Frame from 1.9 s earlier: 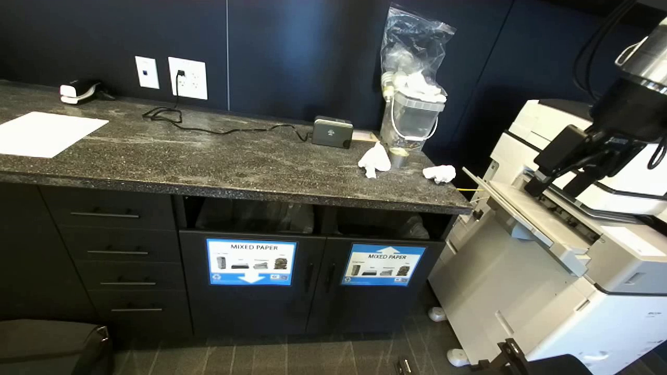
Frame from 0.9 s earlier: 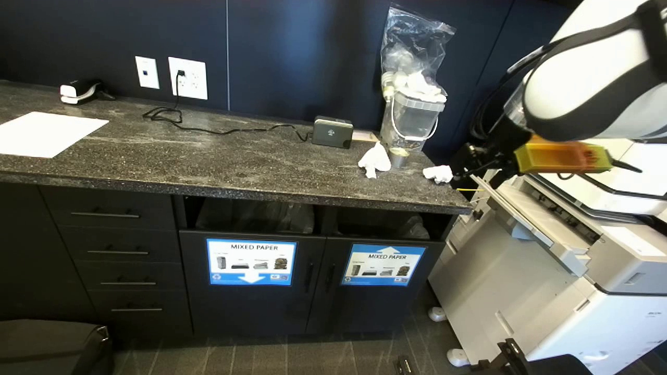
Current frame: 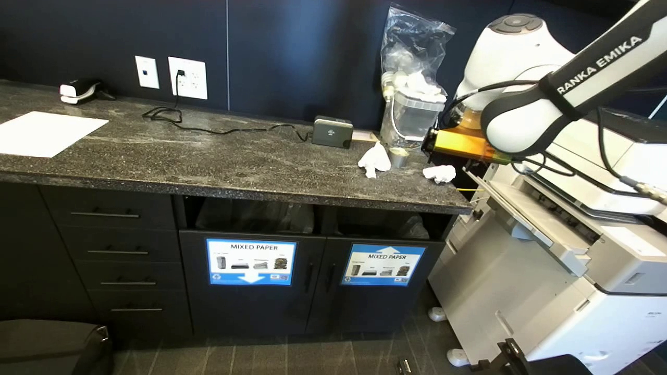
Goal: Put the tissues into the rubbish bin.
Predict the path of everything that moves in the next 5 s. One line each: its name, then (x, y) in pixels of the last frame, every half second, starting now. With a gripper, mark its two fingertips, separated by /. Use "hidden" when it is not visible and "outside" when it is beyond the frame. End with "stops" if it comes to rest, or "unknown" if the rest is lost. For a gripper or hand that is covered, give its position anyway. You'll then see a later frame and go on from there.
gripper: (465, 167)/(430, 160) (435, 175)/(405, 168) (426, 179)/(401, 173) (425, 175)/(401, 168) (432, 159)/(409, 150) (447, 157)/(423, 151) (452, 169)/(430, 161) (452, 174)/(432, 164) (451, 176)/(431, 166) (449, 177)/(431, 167) (444, 177)/(436, 172)

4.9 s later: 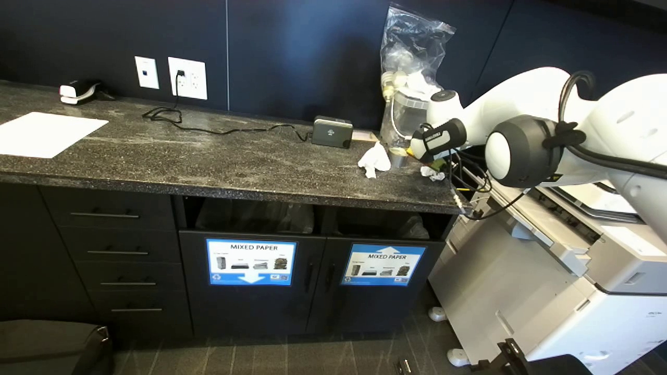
small crumpled white tissue: (434, 173) (432, 174) (430, 174) (429, 177) (434, 187) (438, 204) (434, 225) (434, 256) (425, 280) (413, 279) (406, 279)
gripper: (445, 177)/(435, 171) (441, 176)/(438, 174) (434, 176)/(431, 175) (429, 178)/(426, 177) (430, 189)/(426, 189) (432, 210)/(429, 210) (427, 228)/(423, 229) (427, 260)/(424, 261) (411, 279)/(408, 281) (401, 274)/(398, 276) (394, 274)/(391, 276)

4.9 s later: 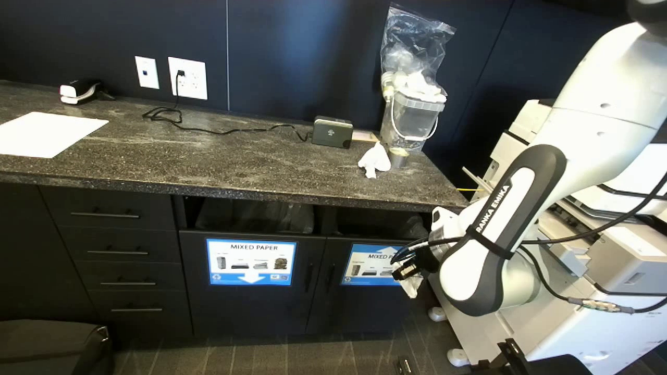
small crumpled white tissue: (407, 279) (397, 278) (383, 269) (376, 250) (377, 236) (378, 223) (378, 224) (377, 226) (374, 230) stops
gripper: (396, 273)/(393, 276) (385, 270)/(381, 272) (376, 260)/(373, 262) (371, 243)/(367, 244) (375, 234)/(371, 235) (380, 208)/(377, 208) (383, 208)/(380, 208) (379, 216)/(376, 216) (375, 221)/(372, 220) stops

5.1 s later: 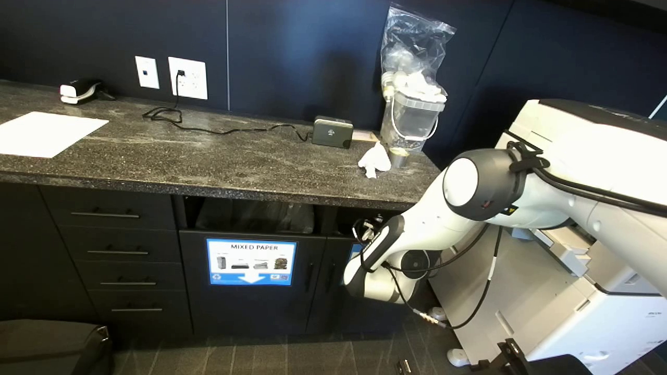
gripper: (377, 222)/(370, 220) (384, 224)/(365, 217) (380, 223)/(359, 215) (376, 219)/(355, 212) (370, 232)/(349, 229) (377, 222)/(355, 221) (382, 218)/(359, 218) (381, 216)/(357, 218) (381, 205)/(355, 213) (375, 144)/(349, 153) (377, 137)/(351, 140)

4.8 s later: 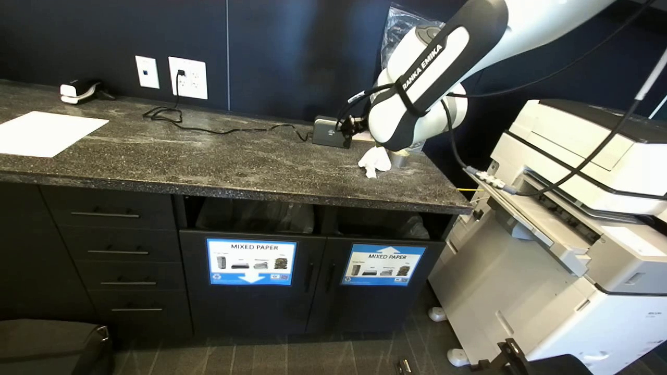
large crumpled white tissue: (374, 159) (374, 159) (374, 159) (374, 159) (375, 162) (373, 163) (370, 163) (371, 164) (375, 168) (380, 173) (395, 183)
gripper: (374, 133)/(347, 138) (380, 141)/(355, 142) (391, 145)/(366, 146) (390, 156)/(366, 157) (393, 165)/(370, 163) (389, 168)/(367, 165) (382, 169)/(364, 166) (375, 168)/(368, 167) (374, 170)/(370, 170) (379, 176)/(375, 176) (391, 188)/(387, 188)

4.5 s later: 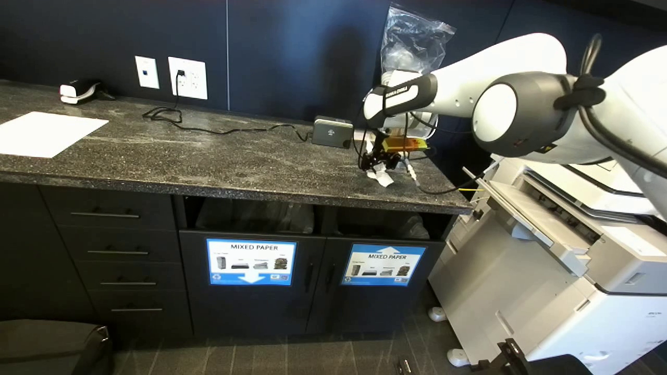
large crumpled white tissue: (380, 173) (397, 184) (414, 196) (437, 217) (458, 242) (441, 245) (404, 224) (392, 217) (397, 259) (393, 252) (387, 237)
gripper: (379, 177)/(376, 177) (392, 188)/(388, 189) (413, 201)/(409, 201) (446, 223)/(443, 223) (464, 249)/(461, 249) (455, 263)/(451, 264) (405, 231)/(400, 232) (393, 222)/(389, 224) (398, 262)/(395, 265) (394, 272)/(391, 275) (383, 255)/(380, 257)

